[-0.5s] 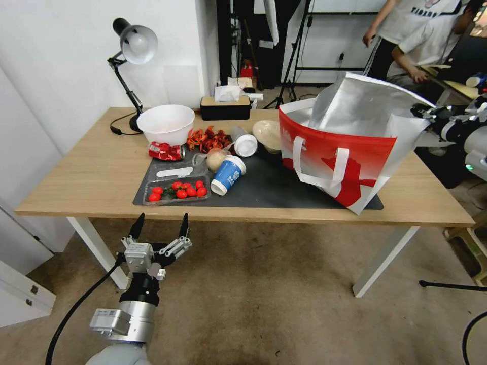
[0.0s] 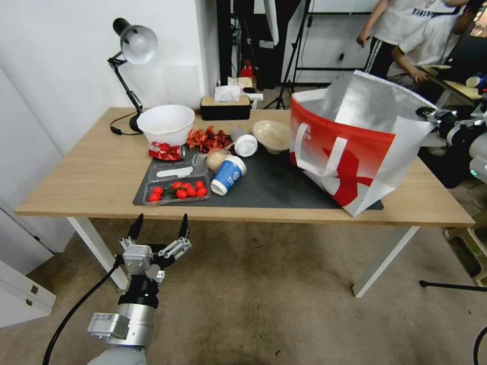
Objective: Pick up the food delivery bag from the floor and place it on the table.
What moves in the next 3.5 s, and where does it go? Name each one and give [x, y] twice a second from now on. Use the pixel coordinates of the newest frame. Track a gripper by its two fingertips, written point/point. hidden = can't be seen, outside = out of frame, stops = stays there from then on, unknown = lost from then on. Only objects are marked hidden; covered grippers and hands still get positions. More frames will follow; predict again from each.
robot's left gripper: [145, 214]/[187, 214] [142, 214]/[185, 214] [140, 213]/[184, 213] [138, 209]/[182, 209] [136, 206]/[180, 205] [137, 208]/[180, 207] [144, 219]/[186, 219] [146, 226]/[187, 226]
robot's right gripper: [421, 116]/[419, 112] [430, 119]/[419, 101] [441, 122]/[420, 99] [469, 83]/[434, 74] [420, 117]/[379, 124] [407, 172]/[363, 179] [400, 217]/[359, 217] [391, 226]/[352, 225]

